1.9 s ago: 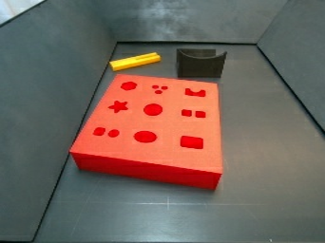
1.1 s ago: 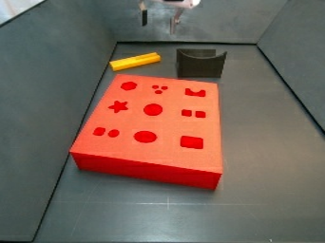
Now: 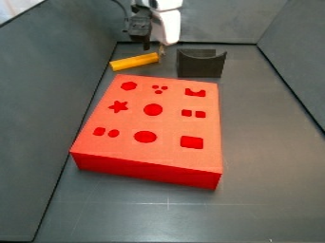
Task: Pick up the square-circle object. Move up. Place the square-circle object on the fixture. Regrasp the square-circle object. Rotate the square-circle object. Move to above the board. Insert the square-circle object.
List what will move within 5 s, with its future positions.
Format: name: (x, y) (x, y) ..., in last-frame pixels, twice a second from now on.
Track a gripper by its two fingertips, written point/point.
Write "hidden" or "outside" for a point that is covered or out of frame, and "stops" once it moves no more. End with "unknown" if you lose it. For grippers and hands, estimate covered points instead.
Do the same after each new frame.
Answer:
yellow two-pronged square-circle peg: (135, 61) (135, 61) (136, 61) (136, 61) (135, 58) (134, 45) (132, 29) (134, 16) (142, 19) (151, 23) (176, 27)
gripper: (162, 61)/(149, 51) (156, 66)/(144, 56) (153, 62)/(147, 58) (153, 61)/(147, 57) (153, 58)/(147, 54) (151, 45)/(145, 41) (152, 29)/(145, 25) (151, 6)/(144, 3) (158, 8)/(148, 5) (175, 21)/(160, 19) (187, 24)/(171, 23)

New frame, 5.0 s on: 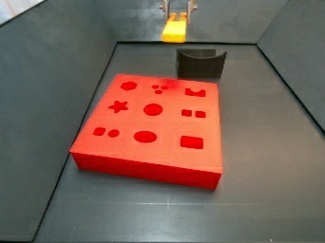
yellow two-pronged square-circle peg: (176, 27) (193, 14) (197, 1) (199, 17) (202, 34) (203, 50) (203, 56) stops
gripper: (187, 24)/(171, 23) (199, 12)/(183, 12) (205, 3)/(191, 3) (209, 13)/(195, 13) (206, 43)/(193, 42) (206, 61)/(193, 61) (215, 59)/(187, 58) (219, 37)/(189, 36) (214, 27)/(183, 26) (196, 27)/(165, 25) (178, 33)/(147, 31)

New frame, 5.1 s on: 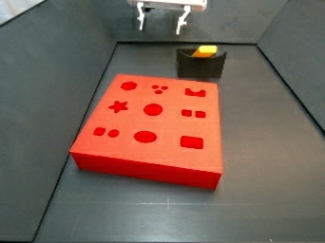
yellow two-pronged square-circle peg: (203, 56) (203, 56) (203, 56) (203, 56) (203, 56) (203, 56) (203, 56) (203, 56) (203, 54) (203, 42) (192, 27)
gripper: (177, 37)/(146, 33) (173, 55)/(144, 45) (169, 59)/(149, 42) (165, 60)/(156, 38) (162, 61)/(161, 35) (172, 60)/(172, 34) (185, 61)/(185, 35) (196, 61)/(195, 35) (205, 61)/(203, 35) (207, 48)/(206, 32) (194, 26)/(194, 14)

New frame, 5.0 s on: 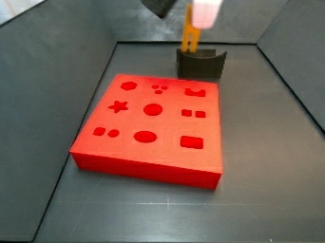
yellow two-pronged square-circle peg: (192, 27) (172, 4) (153, 3) (147, 4) (146, 5) (145, 7) (144, 8) (143, 8) (142, 11) (143, 34) (144, 45)
gripper: (194, 26)/(194, 14) outside outside outside outside outside outside outside outside (136, 19)/(152, 19) (138, 33)/(152, 33)

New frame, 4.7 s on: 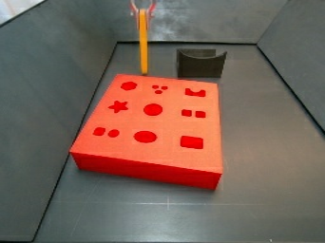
gripper: (137, 30)/(152, 30) (138, 33)/(153, 33) (138, 33)/(152, 33) (129, 25)/(162, 25) (125, 2)/(161, 1) (126, 7)/(159, 3) (129, 8)/(156, 2) (134, 9)/(151, 1) (141, 10)/(145, 0) (147, 10)/(140, 1) (153, 9)/(134, 1)

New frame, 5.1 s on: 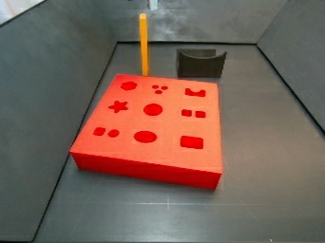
yellow two-pronged square-circle peg: (144, 47) (144, 47) (144, 47) (144, 47) (144, 47) (148, 33) (154, 12) (159, 4) (161, 1) hidden (152, 3)
gripper: (154, 9)/(134, 1) (158, 7)/(129, 3) (160, 6)/(126, 4) (160, 8)/(125, 8) (160, 33)/(127, 32) (156, 20)/(142, 21) outside outside outside outside outside

